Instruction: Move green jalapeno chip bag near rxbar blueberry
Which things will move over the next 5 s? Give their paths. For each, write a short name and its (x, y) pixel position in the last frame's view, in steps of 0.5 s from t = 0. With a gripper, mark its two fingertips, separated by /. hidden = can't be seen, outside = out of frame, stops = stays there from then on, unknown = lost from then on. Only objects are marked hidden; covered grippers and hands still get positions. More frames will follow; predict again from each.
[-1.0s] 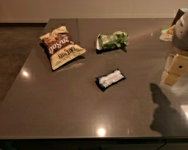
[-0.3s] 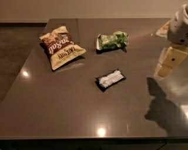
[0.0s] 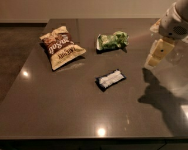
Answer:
green jalapeno chip bag: (112, 41) (112, 41) (112, 41) (112, 41) (112, 41) (110, 41) (107, 40) (107, 41) (109, 44) (109, 50) (109, 58)
robot gripper: (148, 69)/(147, 63) (138, 58)/(138, 54) (129, 52)/(128, 47) (121, 51)/(122, 44) (113, 50)/(115, 42) (114, 48)/(115, 42) (115, 47)/(114, 43) (118, 45)/(117, 43) (120, 45)/(119, 42) (122, 50)/(121, 47) (123, 57)/(122, 54)

